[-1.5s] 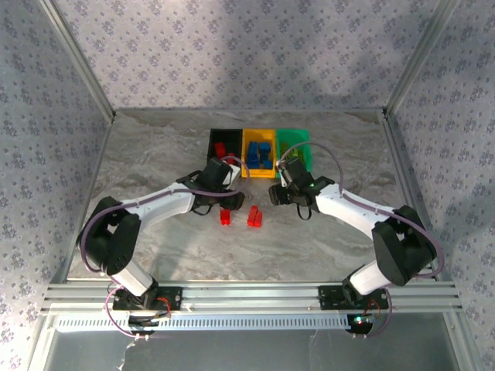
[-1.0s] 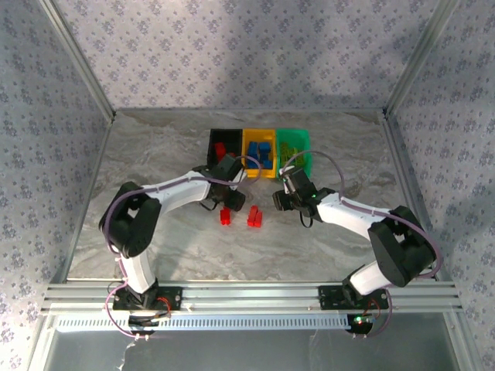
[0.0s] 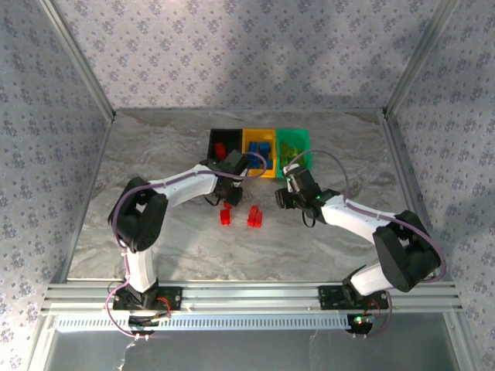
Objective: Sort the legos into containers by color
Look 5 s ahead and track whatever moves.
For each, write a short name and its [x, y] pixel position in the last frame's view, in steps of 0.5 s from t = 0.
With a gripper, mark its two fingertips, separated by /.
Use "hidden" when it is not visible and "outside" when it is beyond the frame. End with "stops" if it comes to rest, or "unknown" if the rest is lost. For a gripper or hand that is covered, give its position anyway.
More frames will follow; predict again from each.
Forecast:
small red lego brick: [228, 203] [226, 177] [224, 151] hidden [222, 147] [222, 147] [222, 147] [222, 147] [222, 147] hidden hidden
robot's left gripper: [228, 197]/[234, 200] [226, 153]/[233, 156] [215, 137]/[232, 142] [212, 171]/[231, 177] [214, 204]/[233, 209] [220, 217]/[238, 222] [217, 222]/[231, 225] [221, 220]/[229, 222] [223, 207]/[231, 209] [222, 163]/[230, 165] [221, 148]/[228, 150]

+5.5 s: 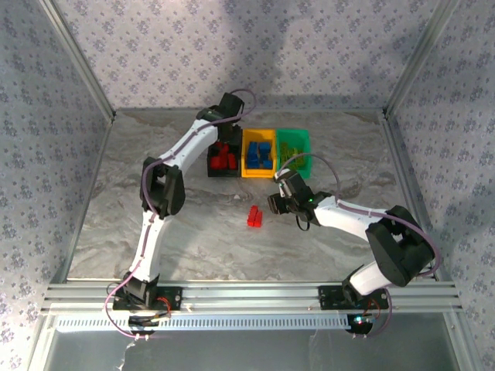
large red lego piece: [254, 216] [254, 216] [254, 216] [254, 216] [254, 216] [254, 216] [254, 216] [251, 213] [247, 208] [244, 205] [244, 205]
robot's left gripper: [225, 137]/[232, 138] [226, 140]/[233, 141] [223, 139]/[238, 139] [225, 149]/[241, 151] [232, 197]/[247, 203] [234, 213]/[249, 218] [238, 218]/[252, 223] [242, 215]/[256, 220] [236, 208]/[249, 213] [224, 204]/[235, 207] [225, 199]/[237, 202]
robot's right gripper: [273, 200]/[287, 196] [271, 201]/[285, 196] [269, 201]/[283, 196] [268, 201]/[282, 196] [272, 199]/[286, 194] [275, 197]/[289, 193] [276, 197]/[290, 193] [276, 197]/[290, 193] [276, 197]/[290, 193] [276, 197]/[290, 193] [253, 215]/[266, 208]

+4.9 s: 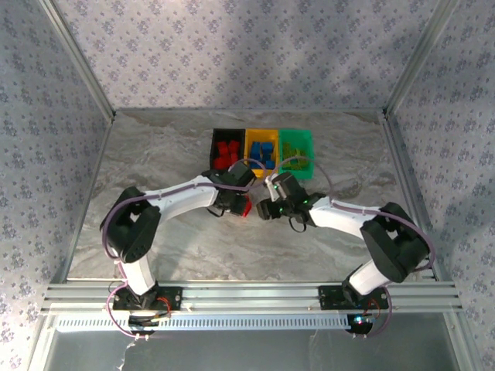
large red lego piece: [244, 206] [243, 205] hidden hidden [241, 213] [238, 214] [240, 211] [240, 205] [231, 176] [225, 158] hidden
robot's left gripper: [226, 204]/[238, 208] [203, 199]/[216, 199] [195, 207]/[208, 206] [199, 207]/[212, 206] [212, 212]/[224, 210] [220, 215]/[232, 211] [228, 213]/[236, 209] [213, 208]/[222, 204] [197, 208]/[207, 202] [194, 217]/[205, 211] [193, 222]/[204, 216]
robot's right gripper: [260, 208]/[273, 203] [236, 213]/[255, 200] [236, 214]/[248, 204] [238, 213]/[247, 205] [242, 221]/[250, 215] [235, 220]/[242, 214] [238, 218]/[246, 212] [236, 211]/[245, 205] [231, 185]/[241, 179] [223, 150]/[233, 145] [219, 148]/[233, 142]

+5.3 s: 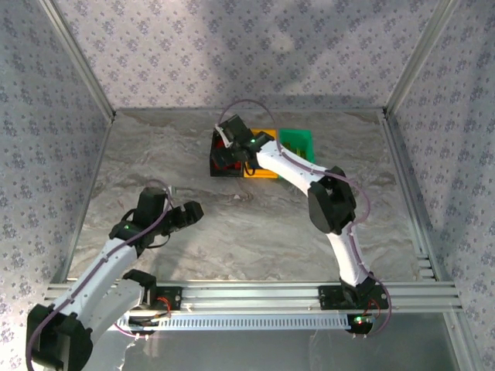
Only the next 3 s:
robot's left gripper: [183, 219]/[200, 211] [166, 218]/[189, 207] [132, 210]/[156, 194] [106, 217]/[129, 197] [108, 211]/[132, 195] [139, 181]/[165, 178] [140, 179]/[167, 176]
robot's right gripper: [220, 157]/[238, 148] [257, 169]/[278, 160] [336, 173]/[367, 178] [351, 179]/[379, 188] [347, 176]/[374, 183] [329, 180]/[356, 181] [329, 179]/[355, 180]

